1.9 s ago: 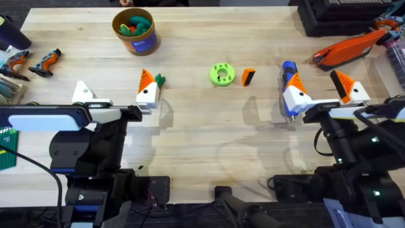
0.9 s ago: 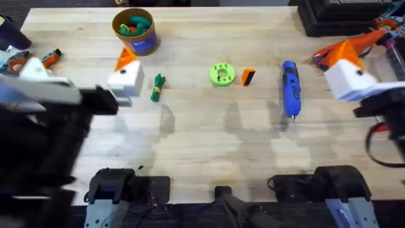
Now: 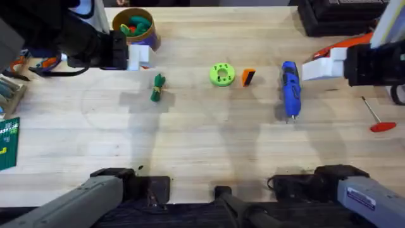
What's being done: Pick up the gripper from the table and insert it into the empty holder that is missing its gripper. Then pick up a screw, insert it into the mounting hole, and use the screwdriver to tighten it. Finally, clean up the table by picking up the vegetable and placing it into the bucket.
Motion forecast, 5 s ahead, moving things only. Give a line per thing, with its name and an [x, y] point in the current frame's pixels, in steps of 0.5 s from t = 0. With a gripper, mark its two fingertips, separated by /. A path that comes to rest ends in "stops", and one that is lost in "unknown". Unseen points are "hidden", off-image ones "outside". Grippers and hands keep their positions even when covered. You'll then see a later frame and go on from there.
robot's left gripper: [109, 64]/[145, 63] [125, 69]/[159, 72] [138, 75]/[167, 78] [148, 84]/[172, 87] [160, 86]/[160, 86] [159, 77]/[159, 77] [139, 54]/[139, 54] [116, 49]/[155, 53] [116, 64]/[155, 68] [108, 44]/[150, 49] [92, 35]/[139, 40]

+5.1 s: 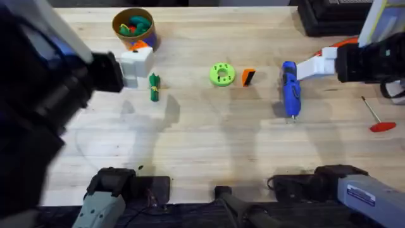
robot's left gripper: [94, 39]/[139, 42] [97, 45]/[143, 51] [139, 61]/[175, 78] [189, 98]/[207, 129] [193, 104]/[209, 136] [193, 102]/[209, 137] [193, 102]/[209, 137] [190, 99]/[208, 132] stops

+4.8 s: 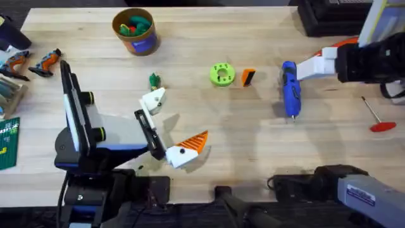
orange gripper finger: [248, 77] [248, 77] [248, 77] [248, 77] [248, 77] [248, 77] [248, 77] [248, 77] [250, 73] [253, 47] [233, 34]
robot's right gripper: [302, 77]/[339, 77] [302, 77]/[338, 77] [295, 79]/[331, 80] [263, 64]/[298, 58] [240, 71]/[270, 64] [236, 73]/[265, 71] [238, 74]/[264, 73] [247, 73]/[255, 73] [251, 73]/[251, 73] [264, 38]/[264, 38] [243, 32]/[243, 32]

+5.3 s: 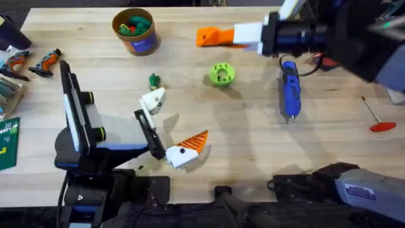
orange gripper finger: [211, 37] [206, 63] [202, 72] [198, 82] [192, 91] [183, 99] [177, 100] [175, 100] [171, 101] [167, 99] [164, 98]
robot's right gripper: [222, 40]/[222, 40] [219, 64]/[219, 64] [212, 64]/[212, 64] [213, 75]/[213, 75] [205, 90]/[205, 90] [194, 96]/[194, 96] [189, 97]/[189, 97] [187, 97]/[187, 97] [184, 98]/[184, 98] [177, 95]/[177, 95] [173, 94]/[173, 94]

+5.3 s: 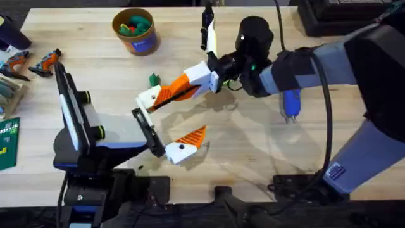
robot's right gripper: [172, 93]/[172, 93] [172, 93]/[172, 93] [168, 80]/[172, 93] [193, 48]/[198, 66] [218, 44]/[244, 45] [220, 52]/[248, 45] [214, 62]/[243, 53] [212, 75]/[237, 65] [213, 80]/[230, 72] [215, 81]/[226, 75] [216, 79]/[222, 76]

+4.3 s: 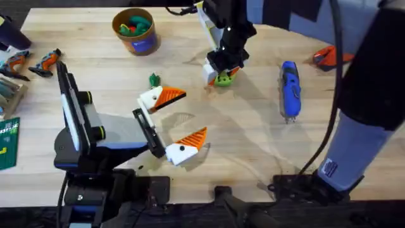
small black screw: [219, 79] [219, 79] [219, 79] [219, 79] [219, 65] [218, 45] hidden hidden hidden hidden hidden
robot's right gripper: [214, 82]/[228, 75] [216, 79]/[224, 75] [218, 78]/[221, 76] [219, 77]/[219, 77] [219, 65]/[219, 65] [223, 32]/[223, 32] [198, 50]/[198, 50] [166, 74]/[166, 74] [156, 89]/[156, 89] stops

